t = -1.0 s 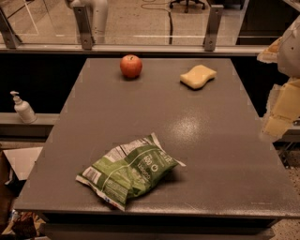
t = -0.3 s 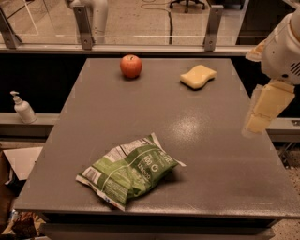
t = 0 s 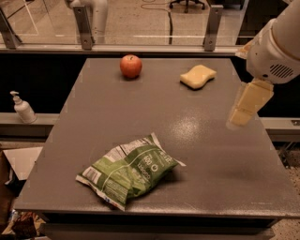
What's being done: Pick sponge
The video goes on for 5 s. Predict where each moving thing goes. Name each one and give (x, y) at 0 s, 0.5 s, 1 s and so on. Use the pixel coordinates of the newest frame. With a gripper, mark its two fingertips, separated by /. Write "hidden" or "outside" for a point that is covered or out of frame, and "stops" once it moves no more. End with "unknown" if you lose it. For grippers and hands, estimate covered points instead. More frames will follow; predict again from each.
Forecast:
yellow sponge: (198, 77) (198, 77) (198, 77) (198, 77) (198, 77) (198, 77) (198, 77) (198, 77) (198, 76) (199, 73) (201, 67)
robot gripper: (231, 127)/(230, 116) (212, 113)/(213, 103) (200, 103)/(201, 94) (196, 100)/(197, 92) (195, 102)/(196, 93) (194, 97)/(196, 89) (193, 92)/(194, 84) (191, 89)/(192, 81) (189, 86)/(190, 77) (192, 83)/(192, 75) (196, 77)/(195, 69)

